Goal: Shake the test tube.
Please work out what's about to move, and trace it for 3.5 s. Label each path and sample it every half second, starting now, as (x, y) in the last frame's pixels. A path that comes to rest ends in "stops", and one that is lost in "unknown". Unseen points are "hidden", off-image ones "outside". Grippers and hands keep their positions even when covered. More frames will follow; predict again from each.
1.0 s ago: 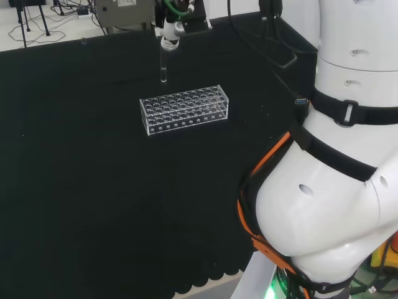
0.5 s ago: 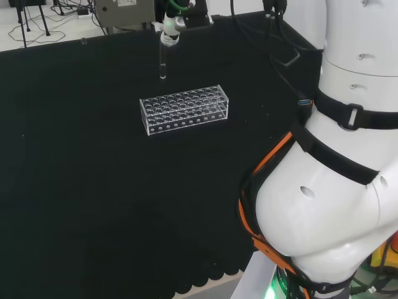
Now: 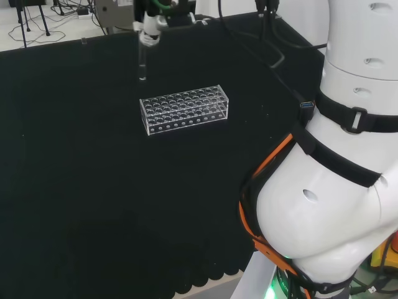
clear glass test tube: (142, 56) (158, 52) (173, 48) (189, 46) (164, 50) (137, 52) (152, 51) (183, 44)
robot's hand: (154, 36) (140, 32) (178, 29) (203, 26) (174, 30) (141, 31) (163, 30) (199, 23)

